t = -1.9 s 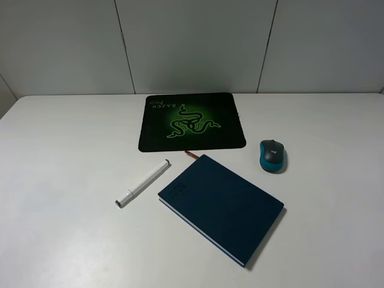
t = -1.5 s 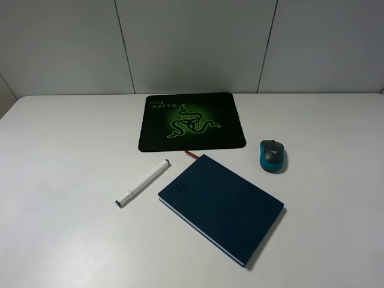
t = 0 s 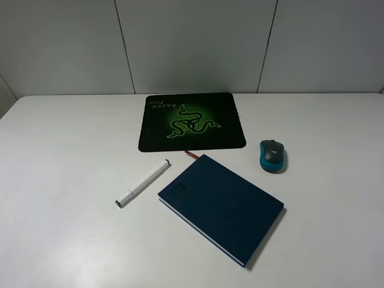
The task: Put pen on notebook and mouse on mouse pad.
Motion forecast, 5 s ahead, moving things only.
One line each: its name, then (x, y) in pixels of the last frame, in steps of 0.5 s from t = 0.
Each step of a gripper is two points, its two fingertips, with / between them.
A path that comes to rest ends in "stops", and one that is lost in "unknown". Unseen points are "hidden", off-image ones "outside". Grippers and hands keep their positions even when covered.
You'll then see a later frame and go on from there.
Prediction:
left gripper: outside outside (61, 152)/(5, 142) (99, 164)/(53, 147) (121, 175)/(80, 155) (137, 183)/(99, 161) (145, 186)/(109, 164) (148, 190)/(114, 168) (149, 193)/(117, 172) (149, 190)/(121, 172) (148, 189)/(123, 173)

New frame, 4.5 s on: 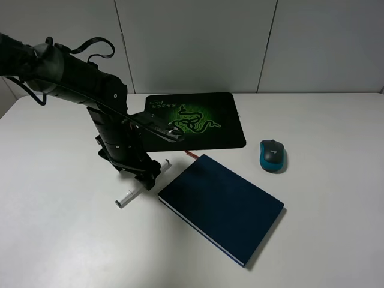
white marker pen: (143, 184) (143, 184) (139, 181) (135, 179) (133, 173) (129, 163) (137, 149) (152, 139) (173, 149) (194, 164) (217, 176)
left gripper: (149, 190)/(121, 172) (148, 189)/(123, 173) (143, 185)/(129, 175) (139, 182)/(131, 176) (136, 176)/(130, 171) (134, 167)/(127, 161) (143, 153)/(136, 147) (157, 144)/(150, 138) (178, 155)/(172, 147) (197, 170)/(193, 161) (219, 183)/(216, 174)

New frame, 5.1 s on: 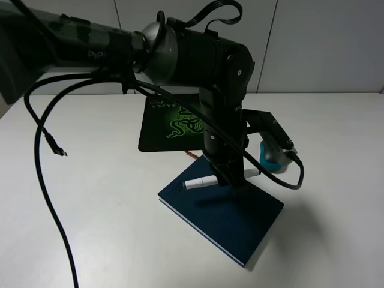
white marker pen: (223, 179) (224, 188) (225, 196) stops
left gripper: (224, 185)/(222, 176) (226, 194)/(224, 185) (228, 203)/(225, 194) (229, 208)/(225, 194) (233, 214)/(224, 190) (236, 214)/(223, 179) (233, 191)/(224, 159) (204, 152)/(186, 126) (123, 125)/(71, 104) outside outside

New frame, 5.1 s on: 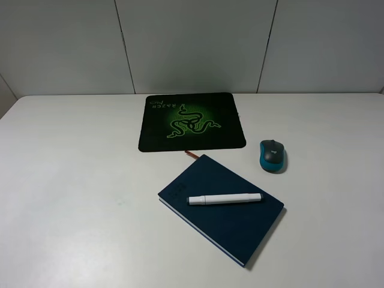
right gripper: outside outside outside outside outside outside outside outside (334, 101)/(379, 98) (301, 106)/(350, 103) (277, 123)/(323, 121)

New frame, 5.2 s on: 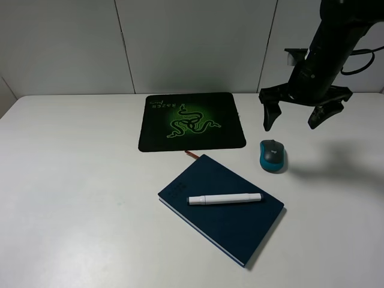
teal and black mouse: (272, 155) (272, 155) (272, 155) (272, 155) (272, 155) (272, 155) (275, 155) (275, 153) (277, 145) (269, 129) (260, 112)
right gripper: (267, 130)/(312, 128) (257, 142)/(299, 142) (252, 152)/(293, 151) (251, 159)/(291, 158) (252, 161)/(290, 160) (254, 162)/(293, 160) (260, 163)/(289, 161) (261, 162)/(287, 159) (263, 154)/(290, 151) (255, 139)/(282, 135) (246, 123)/(274, 118)

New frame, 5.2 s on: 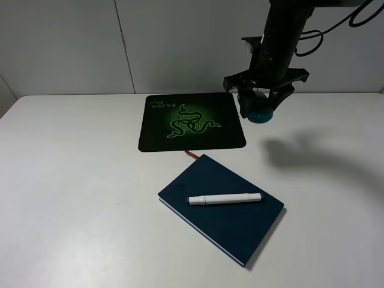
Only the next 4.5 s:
teal and black mouse: (257, 107) (238, 111) (220, 115) (201, 119) stops
right gripper: (244, 118)/(271, 112) (226, 121)/(252, 115) (208, 124)/(233, 119) (190, 126)/(214, 122) (188, 127)/(215, 122) (186, 127)/(217, 121) (185, 126)/(219, 120) (197, 124)/(233, 115) (221, 122)/(262, 109) (246, 120)/(291, 103)

